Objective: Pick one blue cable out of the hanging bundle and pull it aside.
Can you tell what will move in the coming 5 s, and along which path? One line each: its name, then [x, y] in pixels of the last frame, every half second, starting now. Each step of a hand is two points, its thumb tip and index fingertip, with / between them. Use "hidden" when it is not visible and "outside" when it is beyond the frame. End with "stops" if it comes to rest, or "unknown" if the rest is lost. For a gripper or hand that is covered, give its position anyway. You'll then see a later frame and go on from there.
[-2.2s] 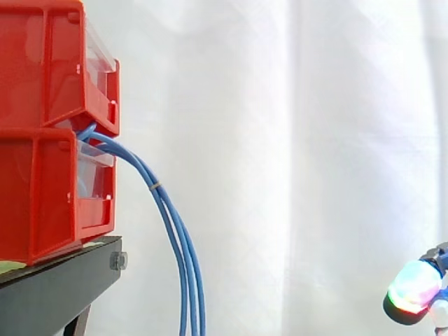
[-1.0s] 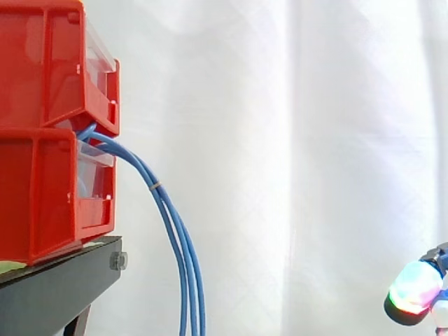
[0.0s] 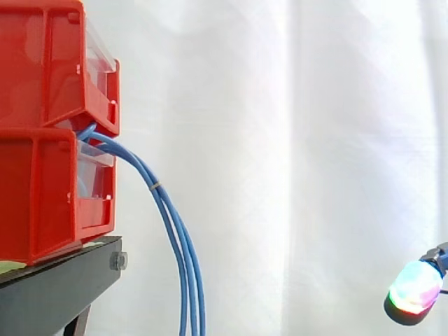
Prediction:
five-fingered robot hand: [447, 203]/[408, 292] [447, 199]/[405, 289] [447, 195]/[402, 287] [447, 187]/[397, 278] [447, 162]/[381, 247] [444, 113]/[365, 201] [439, 58]/[349, 152] [436, 25]/[341, 122] [434, 7]/[337, 104] [435, 0]/[340, 86] [447, 0]/[358, 55]

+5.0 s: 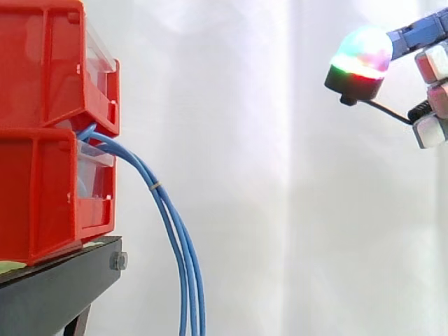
five-fingered robot hand: [447, 0]/[358, 55] [447, 0]/[417, 12] [447, 0]/[415, 30] [447, 0]/[404, 58] [447, 0]/[400, 75] [447, 0]/[400, 75] [447, 0]/[400, 75] [447, 0]/[400, 75] [447, 0]/[399, 76] [447, 0]/[395, 79] [447, 0]/[392, 83]

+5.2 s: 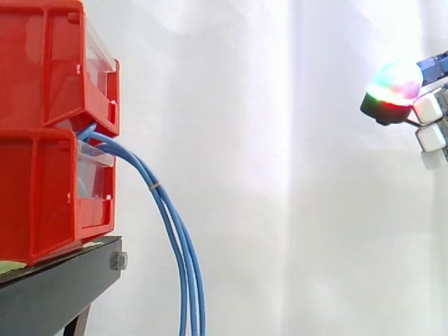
blue cable bundle: [171, 213] [171, 213] [171, 213] [171, 213] [171, 213] [171, 213] [171, 213] [168, 214] [182, 211] [193, 210] [205, 207]
five-fingered robot hand: [447, 0]/[391, 84] [447, 18]/[374, 125] [434, 99]/[353, 192] [385, 136]/[302, 222] [323, 178]/[245, 254] [263, 208]/[193, 280] [239, 212]/[165, 285] [231, 218]/[153, 294] [225, 207]/[151, 287] [220, 197]/[151, 281] [218, 185]/[158, 267]

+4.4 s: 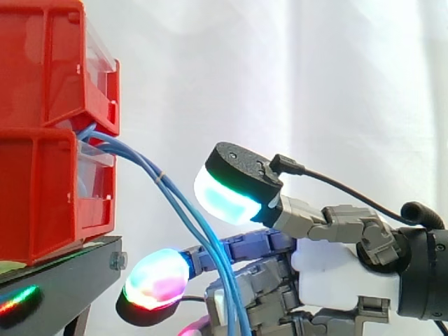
blue cable bundle: [192, 210] [200, 210] [225, 195] [244, 178] [251, 164] [249, 159] [237, 172] [220, 192] [226, 190] [238, 183] [245, 168]
five-fingered robot hand: [221, 198]/[150, 282] [216, 192]/[153, 275] [229, 155]/[178, 236] [233, 124]/[190, 196] [224, 111]/[184, 165] [223, 111]/[180, 155] [218, 130]/[171, 181] [206, 159]/[159, 223] [211, 155]/[173, 217] [214, 148]/[186, 201] [214, 127]/[189, 171]

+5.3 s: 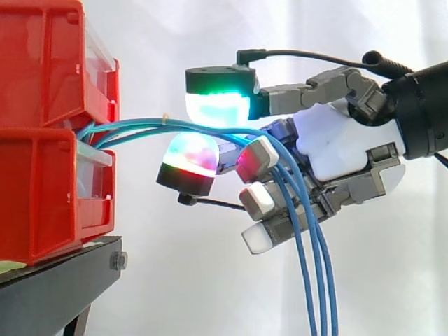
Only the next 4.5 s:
blue cable bundle: [249, 158] [245, 173] [240, 180] [230, 176] [221, 172] [218, 177] [219, 183] [223, 189] [229, 197] [234, 203]
five-fingered robot hand: [214, 113]/[190, 152] [212, 132]/[182, 171] [215, 144]/[179, 179] [225, 147]/[181, 171] [236, 149]/[183, 162] [223, 143]/[180, 171] [217, 144]/[181, 180] [233, 163]/[192, 185] [248, 180]/[205, 196] [242, 173]/[215, 215]

